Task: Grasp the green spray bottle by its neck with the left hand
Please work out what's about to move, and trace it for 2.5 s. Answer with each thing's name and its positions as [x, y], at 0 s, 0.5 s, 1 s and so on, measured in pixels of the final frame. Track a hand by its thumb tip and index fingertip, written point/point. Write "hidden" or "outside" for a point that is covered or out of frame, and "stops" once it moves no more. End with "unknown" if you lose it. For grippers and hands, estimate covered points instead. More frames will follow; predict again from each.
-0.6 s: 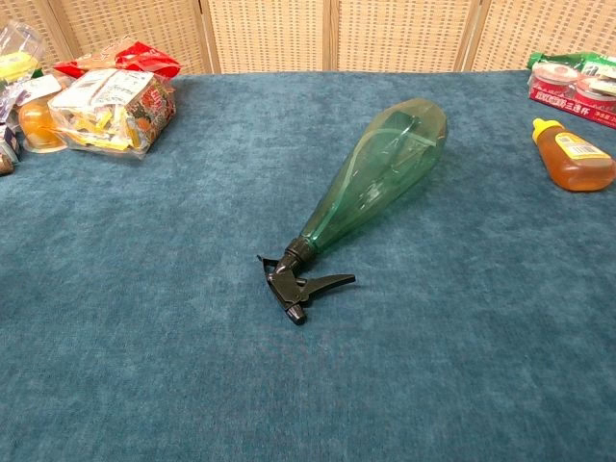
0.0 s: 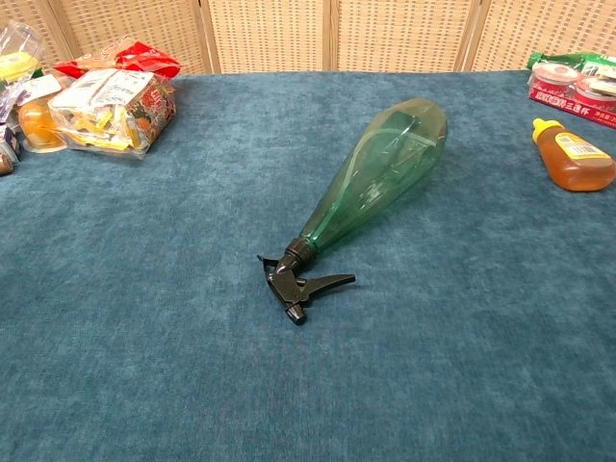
green spray bottle: [364, 193] [364, 193] [364, 193] [364, 193] [364, 193] [321, 166]
five-fingered robot hand: outside [37, 142]/[133, 37] [181, 157]/[297, 103] [275, 205]/[398, 201] [293, 222]/[409, 237] [288, 218]/[332, 215]

